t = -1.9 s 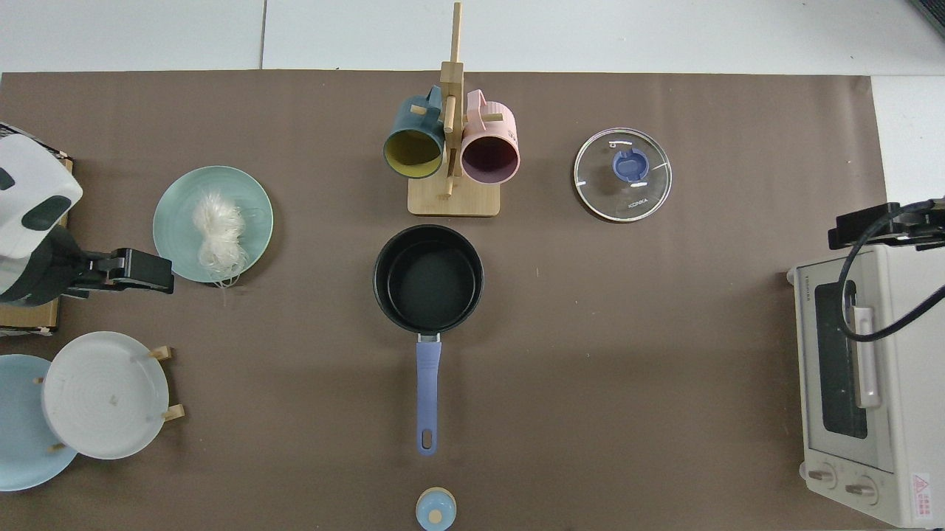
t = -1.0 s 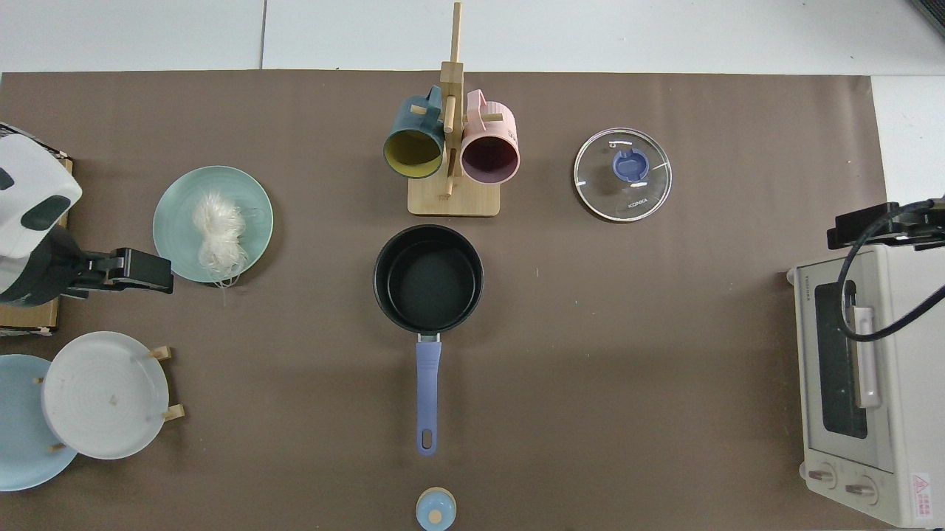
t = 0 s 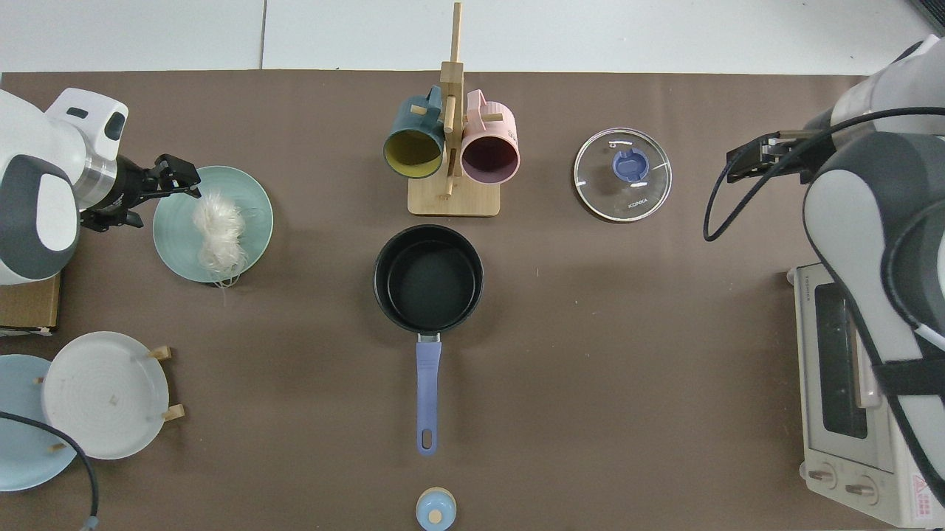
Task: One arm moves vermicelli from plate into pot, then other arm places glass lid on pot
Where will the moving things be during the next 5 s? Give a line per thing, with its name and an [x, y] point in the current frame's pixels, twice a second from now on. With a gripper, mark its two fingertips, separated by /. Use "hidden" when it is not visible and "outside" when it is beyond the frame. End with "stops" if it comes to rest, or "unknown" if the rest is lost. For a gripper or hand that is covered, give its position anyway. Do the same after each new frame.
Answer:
white vermicelli bundle: [220, 233] [220, 234] [220, 237] [220, 241] [239, 247] [389, 287] [436, 299] [435, 295] [429, 287] stops
glass lid with blue knob: [622, 174] [622, 174] [622, 174] [622, 174] [622, 174] [622, 174] [622, 174] [624, 173] [631, 162] [652, 161] [642, 213]
robot's left gripper: [195, 193]/[140, 220] [232, 208]/[185, 234] [242, 224]/[200, 244] [233, 221]/[210, 232] [297, 225]/[273, 240] [422, 259]/[400, 274] [447, 274]/[426, 287] [449, 273]/[417, 292] [403, 229]/[353, 263] [244, 236]/[173, 262] [165, 263]/[91, 267]
robot's right gripper: [805, 178]/[737, 176] [744, 156]/[681, 154] [695, 138]/[639, 133] [656, 135]/[605, 130] [650, 149]/[601, 146] [652, 161]/[603, 158] [650, 164]/[601, 163] [647, 166]/[607, 168] [643, 157]/[619, 159] [668, 152]/[641, 154] [659, 203]/[631, 206]

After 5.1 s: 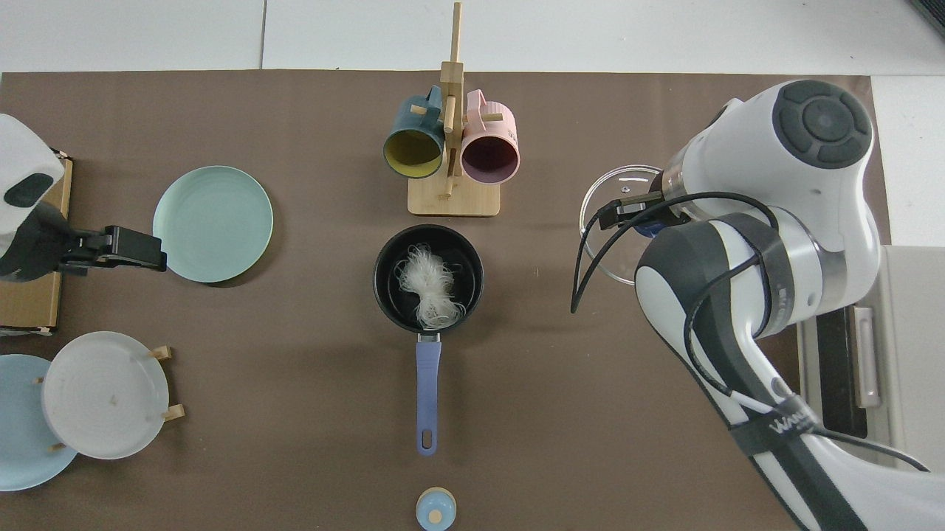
glass lid with blue knob: [639, 226] [646, 267] [622, 295] [508, 302] [450, 305] hidden hidden hidden hidden hidden [430, 277]
robot's right gripper: [657, 217]/[628, 221] [654, 283]/[625, 285] [576, 296]/[546, 294] [481, 301]/[452, 296] [438, 279]/[410, 274] [445, 266]/[418, 261] [440, 265]/[413, 261] [437, 268]/[410, 264] [441, 264]/[414, 260] [442, 267]/[415, 264] [446, 274]/[419, 269]

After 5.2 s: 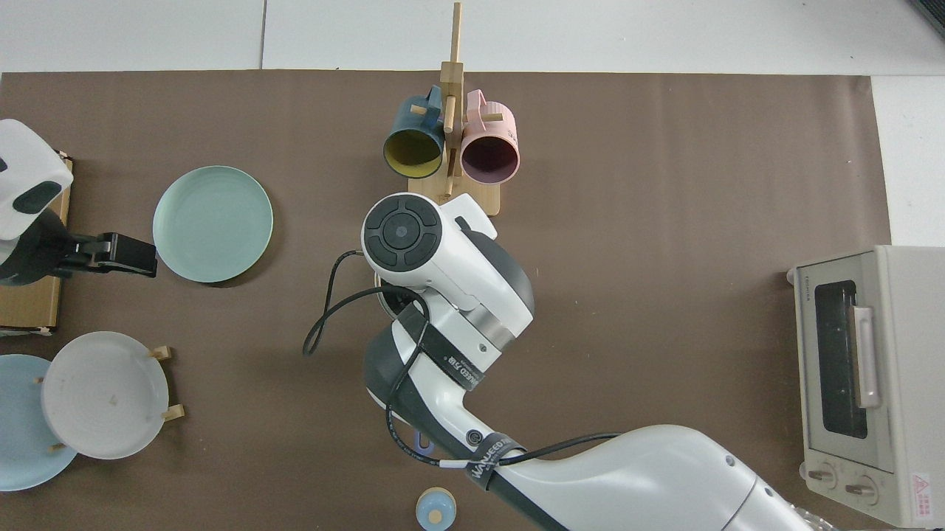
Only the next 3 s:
robot's right gripper: [459, 275]/[416, 268] [466, 266]/[406, 256] [514, 233]/[444, 226] [677, 192]/[605, 184] [847, 195]/[767, 193] outside/[872, 238] outside/[886, 262]

